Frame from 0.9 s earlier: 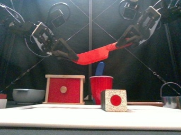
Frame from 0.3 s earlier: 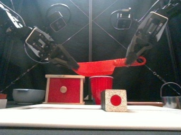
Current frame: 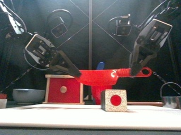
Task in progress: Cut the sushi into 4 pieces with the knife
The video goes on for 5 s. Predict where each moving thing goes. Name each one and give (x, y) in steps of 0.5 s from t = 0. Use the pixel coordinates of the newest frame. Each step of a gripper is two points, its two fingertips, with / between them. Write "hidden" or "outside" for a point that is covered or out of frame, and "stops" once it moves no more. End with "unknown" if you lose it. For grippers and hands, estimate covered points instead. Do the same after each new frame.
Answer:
red plastic knife: (110, 76) (114, 82) (116, 82) (115, 91) (116, 97) (115, 96) (115, 86) (117, 78) (119, 88) (122, 98) (120, 98)
robot's left gripper: (79, 69)/(78, 68) (82, 72)/(80, 71) (83, 75)/(81, 74) (80, 85)/(79, 84) (80, 97)/(79, 97) (83, 93)/(82, 93) (85, 73)/(84, 71) (82, 73)/(79, 72) (81, 79)/(78, 78) (81, 100)/(79, 100) (84, 96)/(83, 96)
robot's right gripper: (132, 71)/(131, 72) (135, 79)/(134, 80) (136, 80)/(136, 81) (137, 85)/(136, 86) (138, 97)/(137, 97) (133, 94)/(132, 95) (133, 76)/(132, 76) (137, 75)/(136, 76) (141, 83)/(140, 84) (144, 94)/(143, 94) (139, 94)/(138, 94)

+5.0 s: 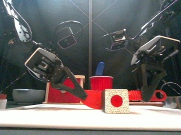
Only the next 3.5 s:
red plastic knife: (120, 98) (118, 98) (117, 77) (120, 76) (121, 91) (125, 98) (124, 99) (123, 98)
robot's left gripper: (84, 96)/(83, 96) (86, 92)/(85, 92) (83, 70)/(81, 69) (79, 70)/(76, 68) (78, 84)/(75, 83) (77, 103)/(74, 103) (82, 102)/(79, 103) (83, 101)/(81, 102)
robot's right gripper: (139, 94)/(138, 95) (136, 93)/(135, 93) (137, 72)/(136, 73) (144, 71)/(143, 72) (147, 84)/(146, 85) (148, 93)/(147, 94) (144, 94)/(143, 95) (140, 94)/(139, 94)

